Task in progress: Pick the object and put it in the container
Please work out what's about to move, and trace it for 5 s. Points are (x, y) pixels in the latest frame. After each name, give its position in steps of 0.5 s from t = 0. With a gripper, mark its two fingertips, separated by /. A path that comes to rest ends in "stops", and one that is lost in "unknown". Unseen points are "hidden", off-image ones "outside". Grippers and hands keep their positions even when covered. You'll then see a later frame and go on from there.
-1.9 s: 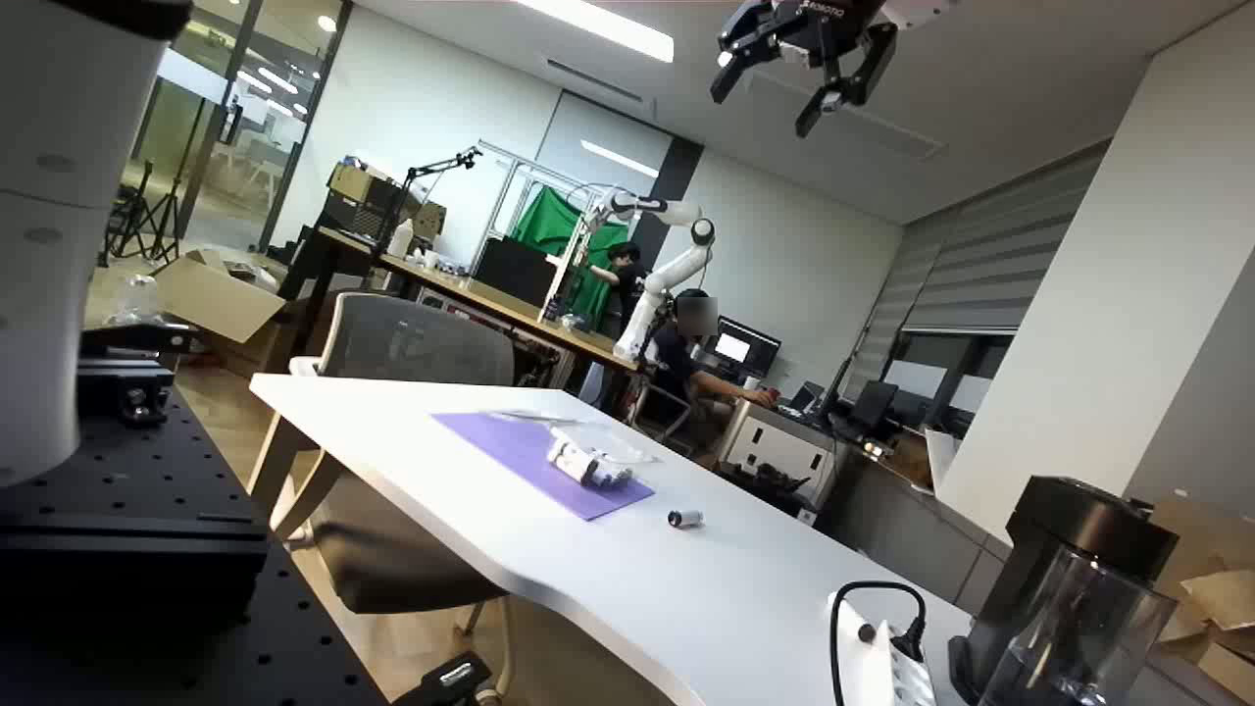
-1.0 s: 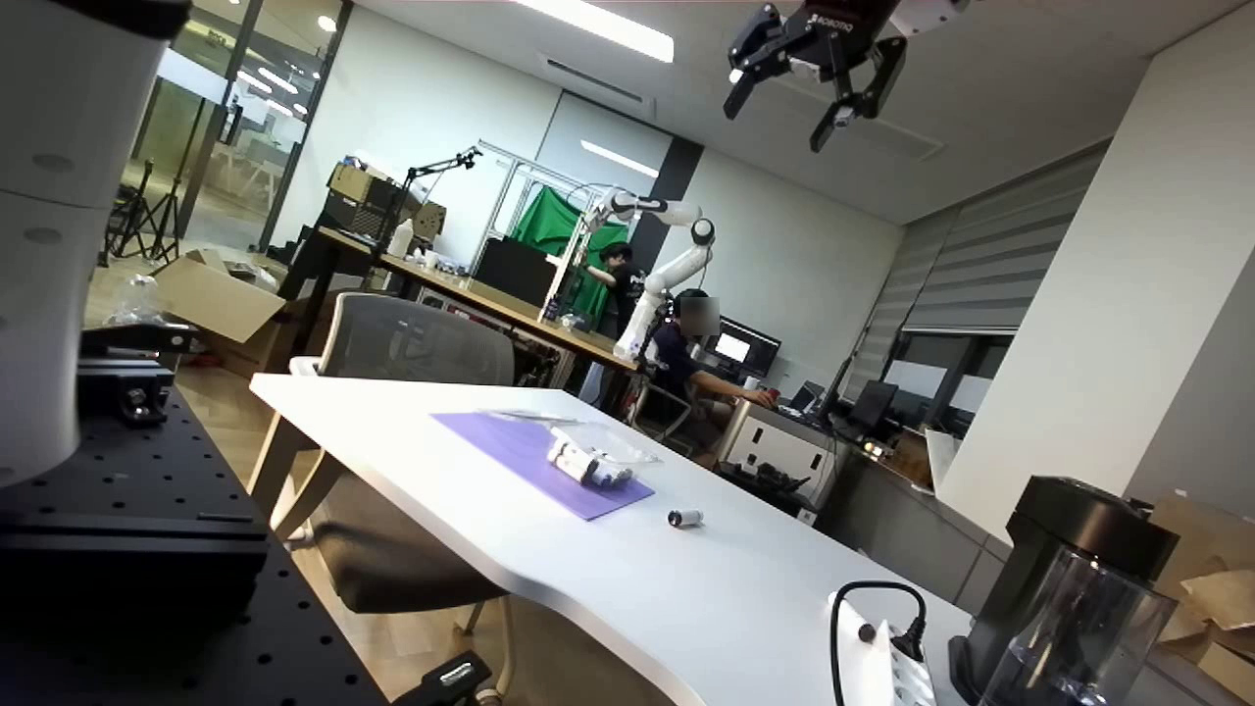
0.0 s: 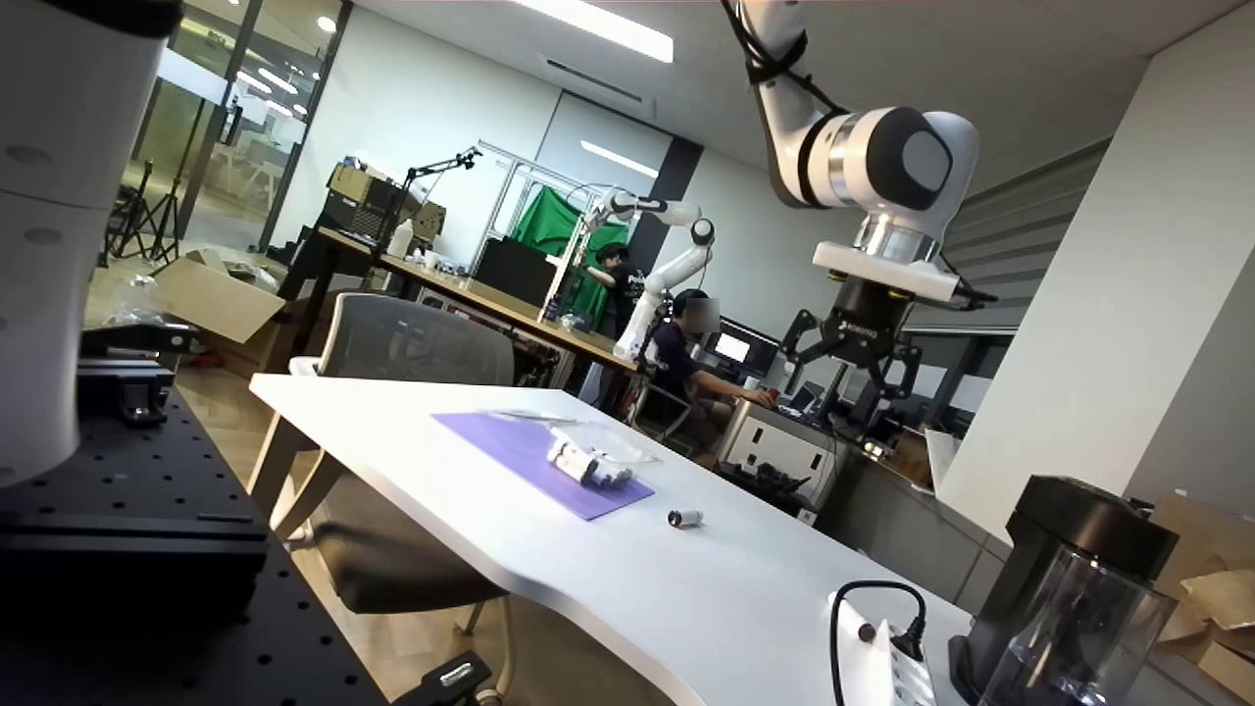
gripper: (864, 424)/(794, 396) (867, 431)/(797, 403) (871, 436)/(799, 411) (868, 487)/(802, 472) (870, 524)/(807, 513) (873, 523)/(809, 513) (891, 533)/(830, 527) (919, 552)/(861, 553) (901, 574)/(845, 580) (888, 581)/(832, 586) (890, 586)/(833, 590)

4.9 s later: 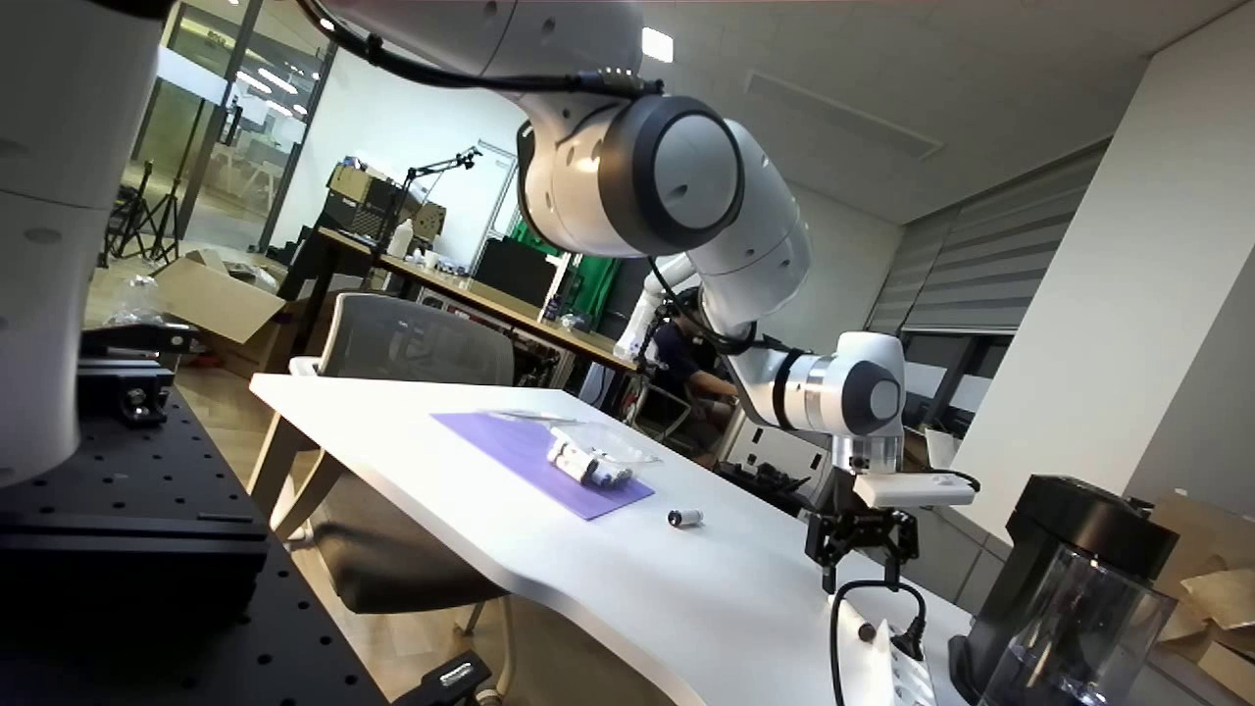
white tube with black cap: (853, 620) (853, 620) (853, 620) (853, 620) (849, 618) (794, 600) (766, 591) (767, 581) (750, 526) (733, 470) (703, 427)
gripper: (890, 586)/(833, 590) (889, 586)/(832, 591) (878, 585)/(822, 591) (863, 607)/(807, 610) (859, 613)/(803, 616) (814, 617)/(761, 599) (788, 604)/(754, 588) (777, 594)/(762, 588) (778, 537)/(764, 535) (739, 474)/(729, 474) (707, 429)/(700, 429)

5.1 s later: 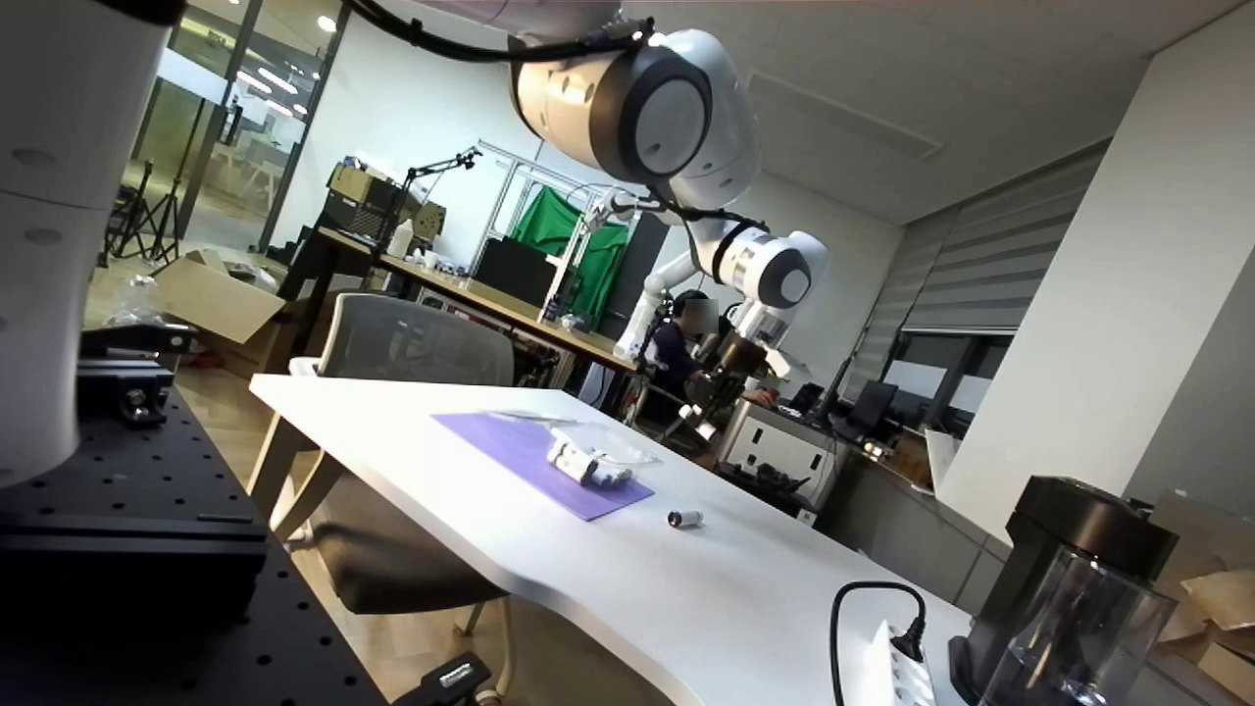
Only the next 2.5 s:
white tube with black cap: (698, 422) (651, 415) (616, 426) (584, 436) (560, 444) (547, 445)
clear plastic container: (596, 457) (596, 457) (596, 457) (594, 457) (584, 457) (571, 457)
gripper: (702, 426)/(695, 426) (652, 419)/(647, 419) (611, 423)/(606, 423) (586, 442)/(579, 445) (574, 435)/(555, 445) (573, 408)/(538, 427)

